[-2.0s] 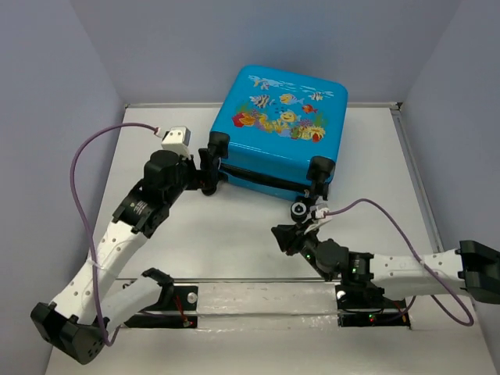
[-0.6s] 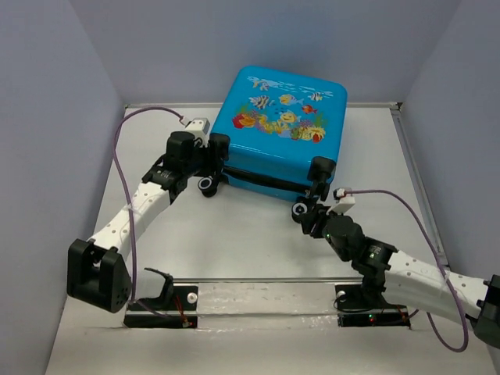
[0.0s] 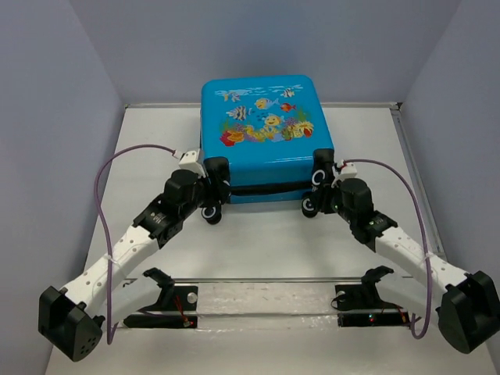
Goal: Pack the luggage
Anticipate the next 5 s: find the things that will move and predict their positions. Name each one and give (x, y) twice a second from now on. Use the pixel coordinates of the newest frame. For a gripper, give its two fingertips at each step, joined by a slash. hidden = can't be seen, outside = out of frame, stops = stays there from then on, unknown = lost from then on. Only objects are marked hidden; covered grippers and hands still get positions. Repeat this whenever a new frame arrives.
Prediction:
robot's left gripper: (217, 189)/(231, 189) (221, 196)/(235, 193) (221, 197)/(235, 195) (221, 197)/(236, 195) (223, 195)/(237, 193) (231, 193)/(245, 191) (220, 188)/(235, 186) stops
robot's right gripper: (310, 194)/(319, 194) (310, 200)/(320, 198) (311, 190)/(321, 189) (312, 190)/(313, 190) (297, 201)/(297, 200) (267, 215)/(267, 215) (308, 193)/(317, 193) (314, 195)/(324, 195) (309, 194)/(319, 193) (312, 193)/(317, 192) (310, 190)/(317, 189)

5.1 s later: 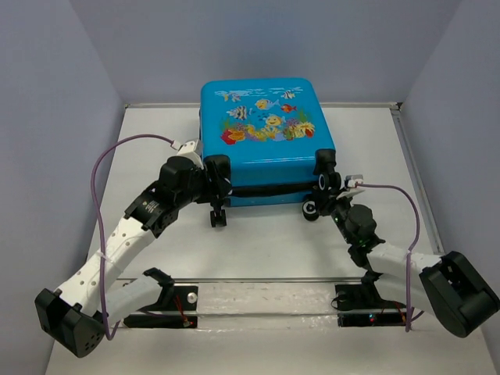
robot's right gripper: (311, 189)/(315, 188) (312, 187)/(312, 187) (305, 193)/(316, 192) (305, 182)/(314, 181) (310, 189)/(319, 188) (307, 187)/(316, 186) (310, 184)/(310, 184) (301, 190)/(301, 190) (305, 190)/(316, 188) (299, 189)/(309, 186) (306, 187)/(307, 187)

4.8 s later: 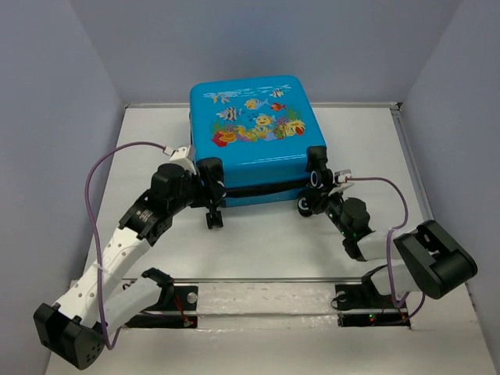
robot's left gripper: (210, 190)/(225, 189) (211, 190)/(225, 189) (214, 191)/(228, 189) (214, 191)/(228, 189) (214, 191)/(228, 189) (215, 191)/(229, 190) (216, 190)/(230, 188) (212, 188)/(226, 186) (225, 190)/(238, 187) (226, 190)/(240, 187) (247, 193)/(259, 189)
robot's right gripper: (304, 187)/(307, 187) (305, 187)/(305, 187) (285, 201)/(285, 201) (310, 186)/(313, 186) (300, 191)/(308, 189) (303, 187)/(310, 185) (303, 183)/(304, 183) (278, 189)/(279, 189) (202, 227)/(202, 227) (242, 219)/(242, 219) (268, 201)/(278, 199)

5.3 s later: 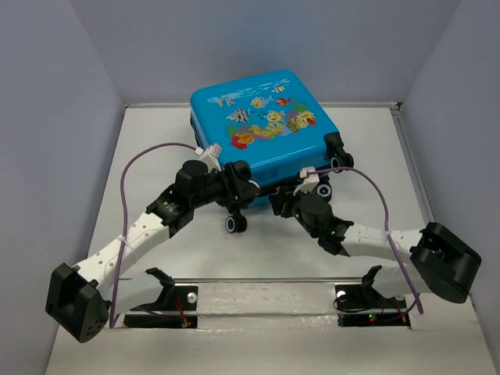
blue fish-print suitcase: (265, 141) (266, 141) (266, 141) (274, 138) (274, 136) (276, 136) (279, 138) stops
robot's left gripper: (247, 193)/(259, 189) (249, 194)/(261, 190) (250, 194)/(262, 190) (257, 190)/(269, 186) (254, 186)/(267, 182) (258, 184)/(271, 180) (260, 187)/(273, 183) stops
robot's right gripper: (270, 194)/(281, 193) (273, 188)/(281, 187) (280, 188)/(280, 188) (251, 201)/(251, 201) (227, 196)/(227, 196) (215, 230)/(229, 224) (248, 225)/(268, 216) (254, 195)/(276, 188) (246, 194)/(268, 183) (248, 189)/(269, 180) (255, 187)/(274, 181)

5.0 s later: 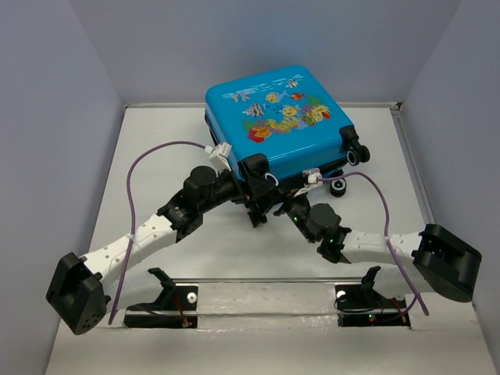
robot's left gripper: (260, 187)/(274, 184) (260, 186)/(274, 183) (253, 186)/(269, 183) (232, 201)/(241, 200) (233, 200)/(246, 200) (236, 188)/(247, 189) (241, 187)/(248, 187) (245, 187)/(245, 187) (233, 184)/(233, 184) (224, 186)/(224, 186) (223, 188)/(223, 188)
robot's right gripper: (254, 186)/(273, 181) (252, 183)/(270, 177) (253, 179)/(267, 175) (245, 177)/(262, 171) (246, 177)/(263, 170) (246, 178)/(262, 170) (245, 179)/(262, 171) (248, 179)/(265, 172) (266, 180)/(266, 180) (235, 186)/(258, 174) (216, 184)/(237, 175)

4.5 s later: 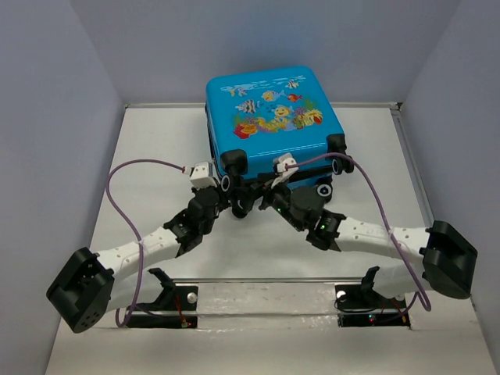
robot's right gripper: (235, 186)/(257, 174) (216, 184)/(237, 175) (223, 188)/(248, 181) (224, 183)/(247, 175) (227, 183)/(247, 175) (232, 185)/(251, 175) (284, 200)/(284, 200) (253, 206)/(277, 191) (224, 197)/(249, 181) (238, 190)/(265, 179) (237, 188)/(257, 180)

